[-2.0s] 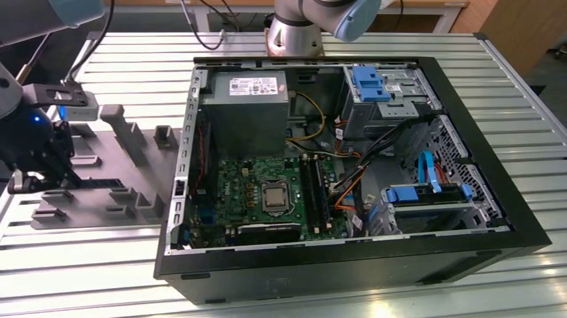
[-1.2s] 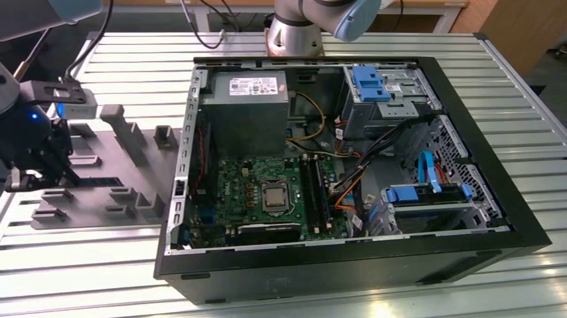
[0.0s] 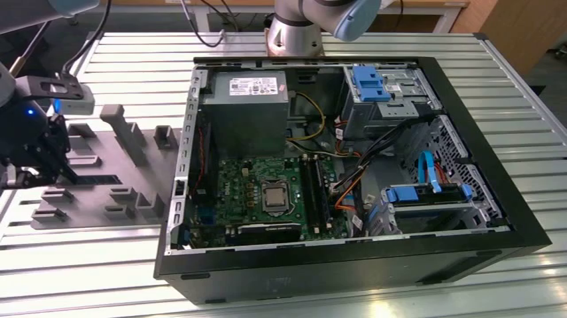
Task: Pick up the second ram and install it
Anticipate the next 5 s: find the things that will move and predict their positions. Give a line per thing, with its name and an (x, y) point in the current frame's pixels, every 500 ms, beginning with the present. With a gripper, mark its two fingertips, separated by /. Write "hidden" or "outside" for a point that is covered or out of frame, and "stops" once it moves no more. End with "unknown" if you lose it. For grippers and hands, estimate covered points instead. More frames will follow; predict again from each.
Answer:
RAM stick: (76, 180) (76, 180) (75, 179) (74, 178) (74, 178) (73, 177) (71, 175) (70, 174) (69, 172) stops
gripper: (74, 192)/(73, 194) (73, 191)/(72, 193) (72, 190)/(71, 192) (72, 190)/(71, 192) (71, 189)/(70, 192) (69, 188)/(68, 190) (68, 187)/(67, 189) (67, 186)/(66, 188) (66, 185)/(65, 187) stops

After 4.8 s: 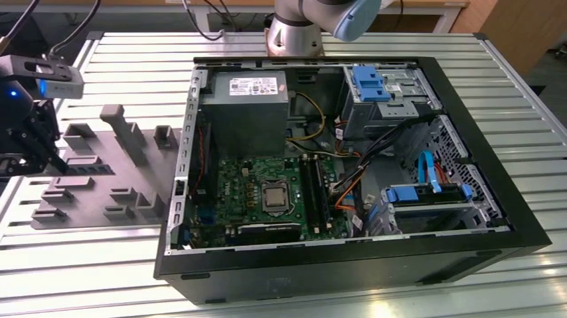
RAM stick: (67, 170) (65, 168) (64, 166) (64, 165) (63, 164) (62, 163) (61, 161) (60, 160) (58, 159) (57, 157) (55, 155)
gripper: (63, 183)/(62, 185) (61, 181)/(60, 183) (60, 179)/(59, 181) (58, 178)/(58, 180) (57, 177)/(56, 179) (56, 176)/(55, 178) (55, 174)/(54, 177) (53, 173)/(52, 175) (52, 172)/(51, 174) stops

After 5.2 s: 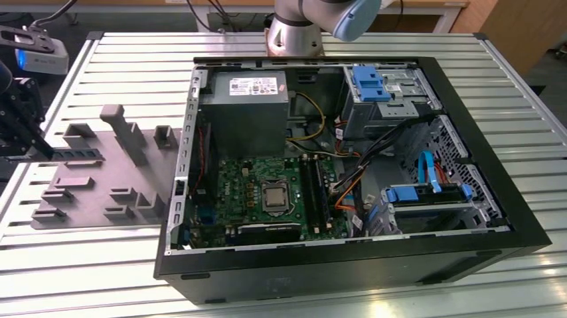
RAM stick: (55, 155) (53, 153) (52, 151) (51, 150) (50, 149) (49, 148) (47, 147) (46, 146) stops
gripper: (48, 168)/(47, 171) (47, 167)/(46, 169) (45, 165)/(44, 168) (44, 165)/(43, 167) (43, 164)/(42, 166) (42, 163)/(41, 165) (40, 161)/(39, 163) (39, 160)/(38, 162) stops

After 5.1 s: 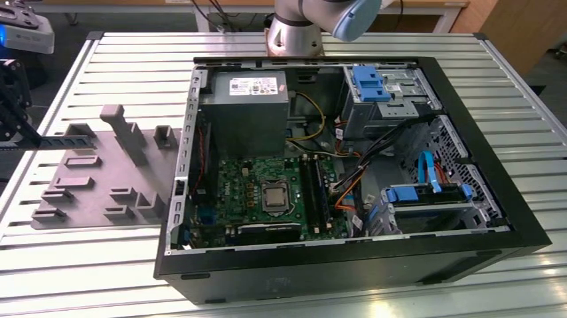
RAM stick: (43, 143) (41, 140) (39, 139) (37, 137) (35, 135) (34, 133) (32, 132) (30, 130) (28, 127) (25, 124) (23, 122)
gripper: (35, 157)/(34, 160) (33, 155)/(32, 158) (31, 154)/(30, 156) (29, 152)/(28, 154) (27, 150)/(26, 153) (25, 149)/(24, 151) (23, 147)/(22, 150) (21, 145)/(20, 148) (19, 143)/(17, 146) (15, 141)/(14, 143) (13, 138)/(11, 141)

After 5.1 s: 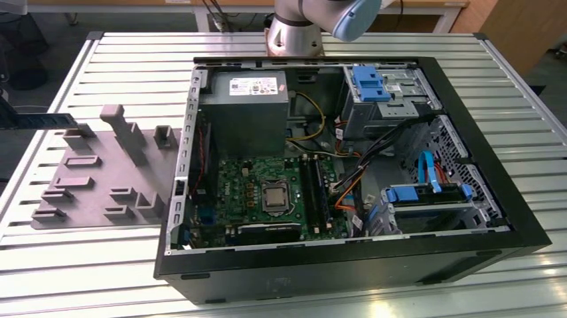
RAM stick: (22, 121) (21, 121) (21, 121) (21, 121) (20, 120) (19, 118) (17, 114) (14, 110) (11, 105) (5, 99) (2, 97)
gripper: (12, 138)/(11, 140) (12, 138)/(11, 140) (12, 138)/(11, 140) (12, 138)/(10, 140) (12, 138)/(10, 140) (10, 136)/(8, 138) (6, 132)/(4, 135) outside outside outside outside

